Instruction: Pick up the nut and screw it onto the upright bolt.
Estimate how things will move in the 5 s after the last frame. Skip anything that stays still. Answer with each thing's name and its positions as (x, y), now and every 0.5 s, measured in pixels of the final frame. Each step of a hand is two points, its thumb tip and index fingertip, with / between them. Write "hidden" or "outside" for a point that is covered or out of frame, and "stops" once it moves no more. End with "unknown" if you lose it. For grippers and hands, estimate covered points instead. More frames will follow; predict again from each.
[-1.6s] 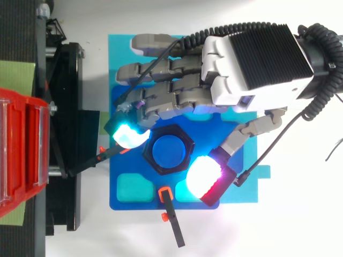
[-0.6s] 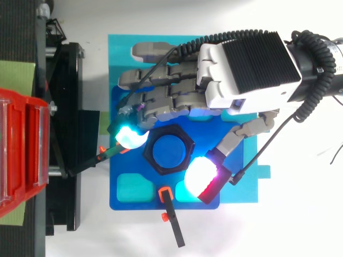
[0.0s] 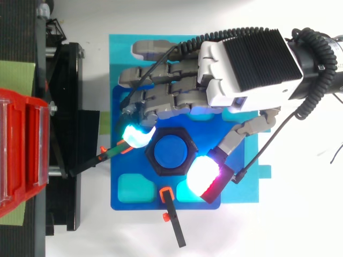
five-fingered robot hand: (197, 186)/(137, 141) (198, 179)/(144, 134) (200, 173)/(151, 127) (202, 168)/(158, 121) (207, 167)/(160, 119) (212, 166)/(163, 117) (211, 172)/(154, 123) (201, 187)/(125, 140) (195, 197)/(111, 153) (195, 198)/(122, 159) (197, 190)/(131, 149)

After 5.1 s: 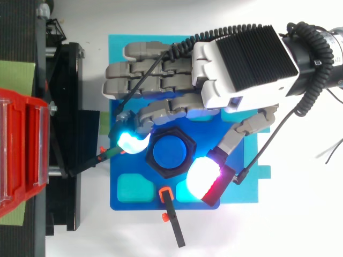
five-fingered robot hand: (197, 188)/(132, 147) (199, 181)/(141, 138) (201, 174)/(149, 131) (206, 165)/(160, 124) (212, 155)/(171, 116) (221, 146)/(170, 102) (223, 150)/(134, 97) (215, 165)/(122, 112) (211, 177)/(119, 125) (205, 183)/(116, 133) (203, 185)/(120, 137)

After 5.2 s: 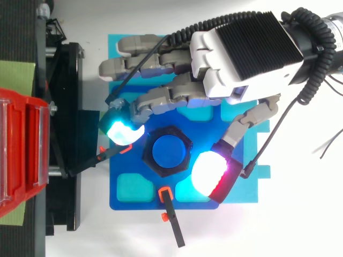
five-fingered robot hand: (203, 186)/(123, 138) (202, 184)/(129, 137) (202, 182)/(138, 136) (204, 175)/(148, 129) (210, 163)/(164, 119) (222, 158)/(172, 113) (214, 167)/(133, 118) (202, 176)/(113, 128) (199, 180)/(124, 137) (198, 183)/(134, 143) (204, 175)/(144, 134)

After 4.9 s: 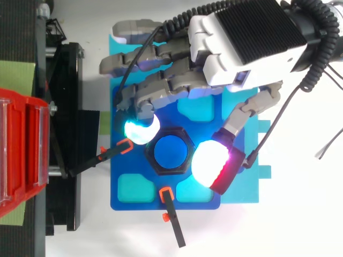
five-fingered robot hand: (203, 177)/(141, 137) (207, 167)/(154, 126) (208, 160)/(164, 121) (210, 155)/(173, 117) (214, 153)/(162, 114) (218, 155)/(117, 113) (210, 164)/(120, 126) (207, 169)/(125, 130) (207, 168)/(134, 130) (207, 168)/(143, 129) (208, 162)/(154, 124)

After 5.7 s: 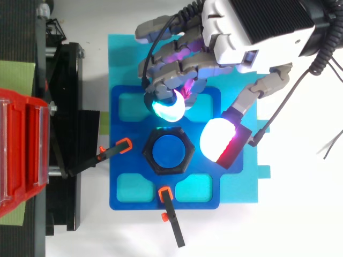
five-fingered robot hand: (210, 153)/(170, 115) (210, 152)/(172, 113) (212, 152)/(173, 115) (214, 154)/(154, 116) (219, 167)/(136, 122) (208, 198)/(124, 151) (210, 198)/(129, 155) (208, 191)/(130, 148) (207, 183)/(131, 141) (206, 177)/(136, 136) (205, 173)/(144, 131)

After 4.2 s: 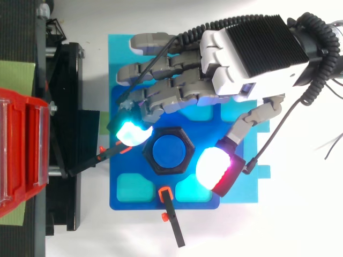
five-fingered robot hand: (207, 180)/(132, 139) (206, 176)/(140, 134) (205, 172)/(145, 130) (205, 171)/(147, 128) (205, 170)/(150, 126) (205, 170)/(152, 124) (205, 170)/(153, 124) (207, 166)/(157, 121) (226, 154)/(184, 108) (255, 126)/(192, 70) (261, 95)/(193, 28)

